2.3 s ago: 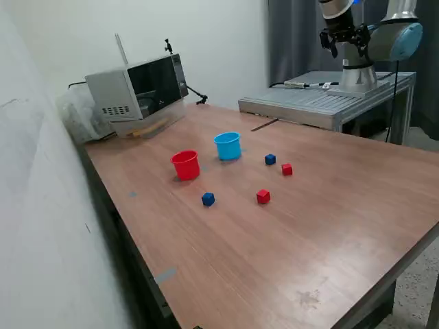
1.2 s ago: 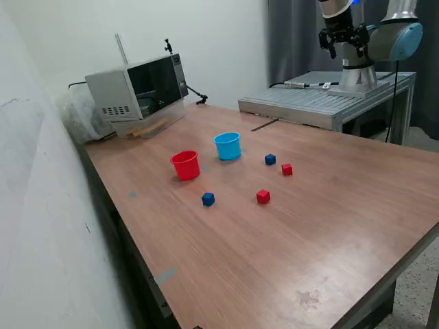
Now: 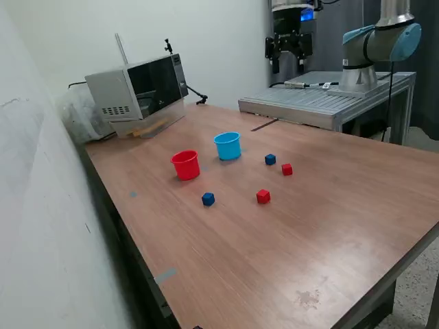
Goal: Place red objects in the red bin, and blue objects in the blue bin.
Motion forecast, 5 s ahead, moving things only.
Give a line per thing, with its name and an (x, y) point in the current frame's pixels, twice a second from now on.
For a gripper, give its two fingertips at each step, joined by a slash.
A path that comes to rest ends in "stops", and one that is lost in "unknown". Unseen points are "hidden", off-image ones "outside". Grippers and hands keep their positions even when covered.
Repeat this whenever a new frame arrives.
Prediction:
blue cube: (270, 160) (270, 160) (270, 160) (270, 160) (270, 160) (270, 160) (262, 150) (249, 135) (236, 121) hidden hidden
gripper: (278, 73)/(300, 73) (271, 107)/(293, 107) (265, 131)/(283, 134) (267, 148)/(285, 152) (266, 153)/(284, 157) (265, 154)/(283, 159) (270, 158)/(270, 158) (257, 135)/(257, 135) (237, 122)/(237, 122) (229, 122)/(229, 122) (225, 117)/(232, 123)

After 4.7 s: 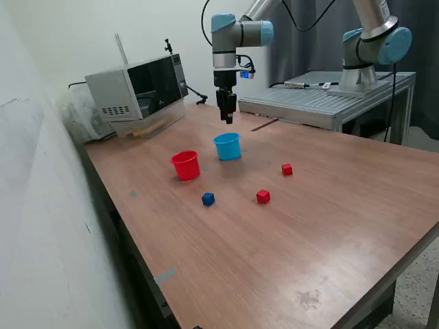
red cube: (287, 169) (287, 169) (287, 169) (287, 169) (287, 169) (287, 169) (287, 169) (287, 169) (286, 169) (276, 157) (244, 131)
gripper: (227, 123)/(227, 123) (232, 120)/(242, 125) (263, 126)/(283, 129) (272, 135)/(293, 141) (275, 154)/(287, 165) (278, 162)/(288, 174) (280, 161)/(291, 173) (284, 160)/(297, 172) (291, 169)/(291, 169) (283, 159)/(283, 159) (248, 126)/(248, 126)

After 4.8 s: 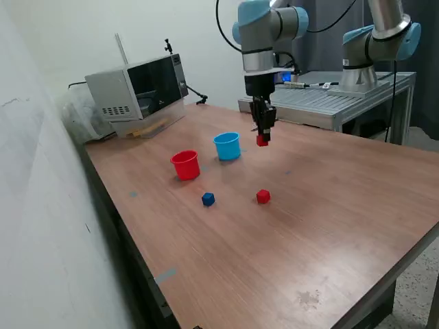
red cube: (262, 141) (218, 117) (181, 104) (171, 128) (172, 142) (176, 148) (179, 148) (181, 147) hidden hidden hidden
gripper: (265, 139)/(265, 139) (220, 113)/(220, 113) (178, 101)/(178, 101) (169, 125)/(169, 125) (175, 146)/(175, 146) (178, 149)/(178, 149) (180, 149)/(180, 149) (184, 148)/(184, 148) (184, 138)/(187, 147) (206, 141)/(219, 149) (233, 147)/(256, 154)

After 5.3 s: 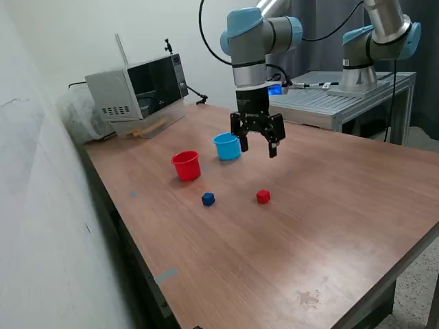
red cube: (263, 197) (263, 197) (263, 197) (263, 197) (262, 197) (254, 185) (221, 158) (192, 141) (181, 137) (178, 145) hidden
gripper: (247, 152)/(273, 157) (256, 171)/(283, 177) (252, 186)/(278, 192) (250, 191)/(275, 198) (263, 199)/(263, 199) (257, 191)/(257, 191) (223, 161)/(223, 161) (192, 143)/(192, 143) (179, 138)/(179, 138) (177, 149)/(177, 149) (178, 151)/(178, 151)

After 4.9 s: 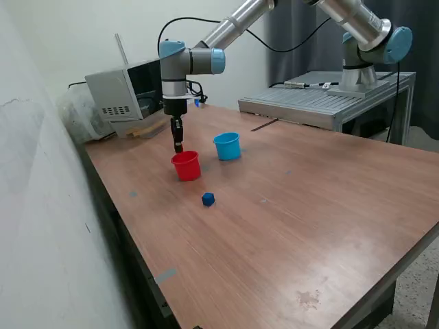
gripper: (178, 151)/(178, 151) (180, 146)/(182, 151) (180, 143)/(184, 151) (179, 143)/(188, 150) (178, 145)/(193, 152) (189, 160)/(201, 170) (199, 171)/(201, 182) (201, 180)/(209, 191) (194, 181)/(215, 190) (198, 184)/(224, 190) (199, 189)/(226, 195)

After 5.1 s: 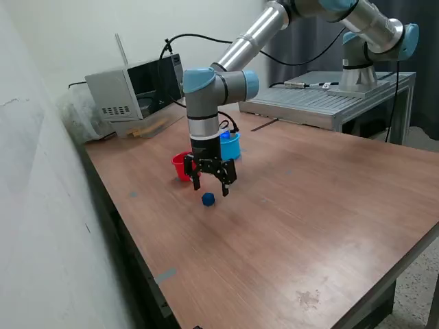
blue cube: (208, 199) (208, 199) (208, 183) (208, 167) (211, 149) (222, 129) (216, 124) (219, 126) (222, 127) hidden hidden
gripper: (199, 191)/(226, 196) (199, 195)/(225, 201) (210, 202)/(210, 202) (202, 187)/(202, 187) (214, 149)/(214, 149) (221, 129)/(221, 129) (217, 126)/(217, 126) (219, 127)/(219, 127) (224, 129)/(224, 129) (214, 124)/(231, 128) (223, 121)/(241, 125)

